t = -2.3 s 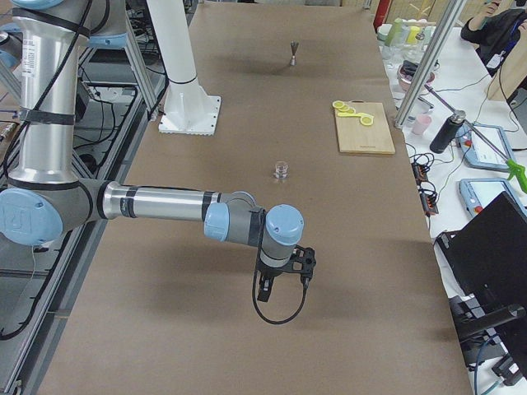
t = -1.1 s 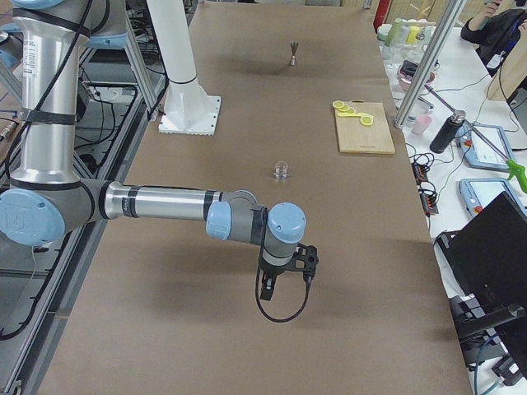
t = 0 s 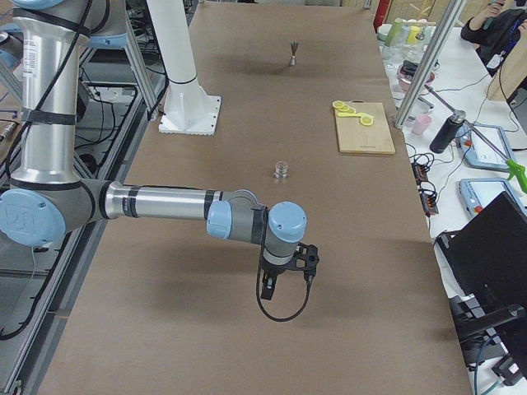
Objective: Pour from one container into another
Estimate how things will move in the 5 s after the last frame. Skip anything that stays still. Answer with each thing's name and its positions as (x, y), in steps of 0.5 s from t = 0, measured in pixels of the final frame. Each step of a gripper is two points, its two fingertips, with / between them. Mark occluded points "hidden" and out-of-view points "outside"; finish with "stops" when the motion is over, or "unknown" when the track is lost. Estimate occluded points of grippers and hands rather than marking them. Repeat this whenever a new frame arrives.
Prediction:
robot's right gripper: (271, 264)/(266, 293) (271, 265)/(266, 293) (271, 264)/(266, 293) (270, 263)/(265, 292) (270, 263)/(265, 292) (270, 263)/(265, 292) (270, 263)/(265, 292) (271, 263)/(266, 291) (275, 259)/(271, 288) (283, 252)/(280, 281) (289, 240)/(291, 268)

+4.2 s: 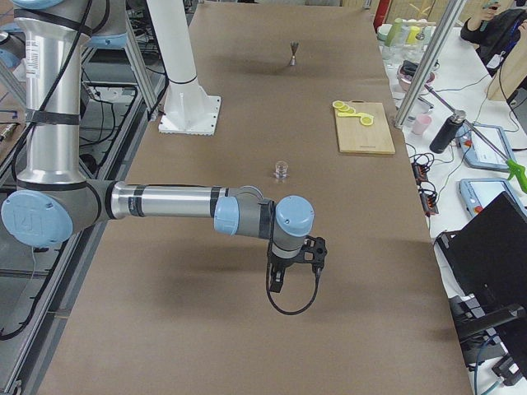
robot's right gripper: (279, 257)/(275, 285) (287, 245)/(287, 274) (294, 230)/(298, 258) (304, 204)/(317, 227) (290, 219)/(310, 237) (278, 237)/(301, 252) (292, 224)/(317, 236) (301, 214)/(324, 225) (310, 189)/(333, 196) (308, 185)/(331, 191) (298, 172)/(321, 177)

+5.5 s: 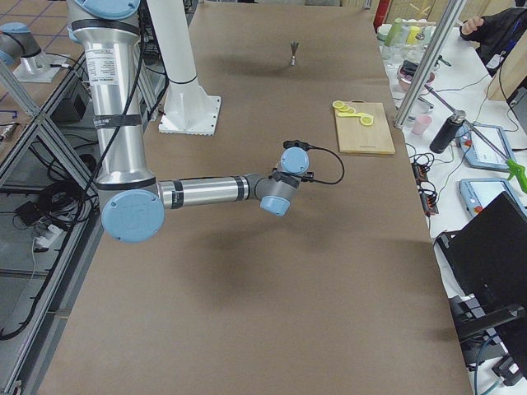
robot's left gripper: outside outside outside (290, 4)/(284, 7) (292, 17)/(282, 23) (292, 28)/(283, 36) (290, 36)/(281, 44) (289, 36)/(282, 44) (287, 35)/(284, 43) (286, 39)/(285, 44) (288, 47)/(287, 54)
robot's right gripper: (281, 177)/(304, 180) (273, 178)/(295, 179) (272, 179)/(294, 179) (274, 175)/(296, 175) (278, 172)/(299, 173) (275, 170)/(296, 171) (274, 169)/(295, 170) stops

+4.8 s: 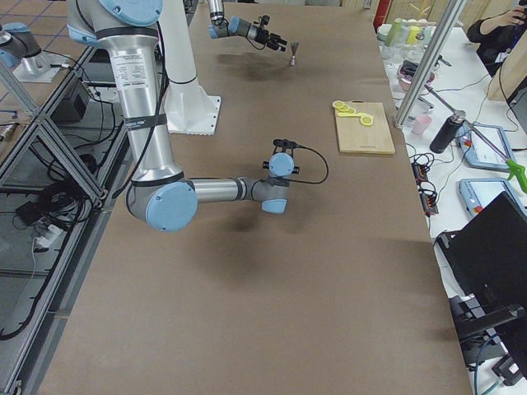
robot's left gripper: (287, 44)/(286, 50) (288, 49)/(287, 56) (289, 50)/(288, 58) (295, 49)/(295, 57) (299, 50)/(299, 58) (300, 53)/(300, 57) (299, 51)/(299, 52) (299, 54)/(298, 56) (300, 54)/(299, 56) (301, 65)/(299, 68) (303, 71)/(301, 74)
robot's right gripper: (272, 167)/(291, 170) (272, 167)/(291, 170) (272, 168)/(291, 172) (272, 169)/(290, 172) (274, 170)/(289, 172) (277, 169)/(288, 171) (282, 166)/(293, 167) (287, 165)/(299, 166) (298, 158)/(310, 159) (298, 139)/(310, 141) (295, 120)/(308, 122)

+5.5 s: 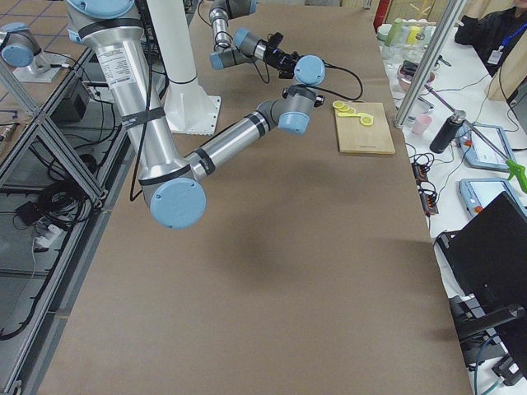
small clear glass cup: hidden hidden hidden hidden hidden (314, 77) (317, 73) (320, 70) (319, 66) (318, 63) (316, 62)
robot's right gripper: (295, 103)/(308, 106) (295, 93)/(307, 96) (293, 85)/(304, 89) (297, 81)/(308, 85) (303, 82)/(315, 84) (308, 80)/(321, 82) (311, 76)/(323, 78) (313, 75)/(325, 76) (312, 73)/(325, 73) stops

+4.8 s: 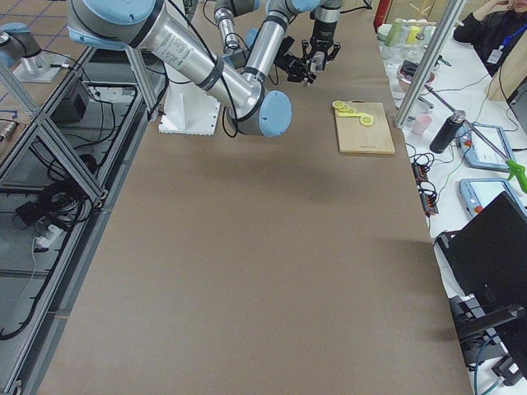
small clear glass cup: (317, 62) (315, 64) (313, 65) (312, 67) (311, 69) (310, 70) (310, 70) (310, 71) (314, 66) (318, 61) (322, 59)

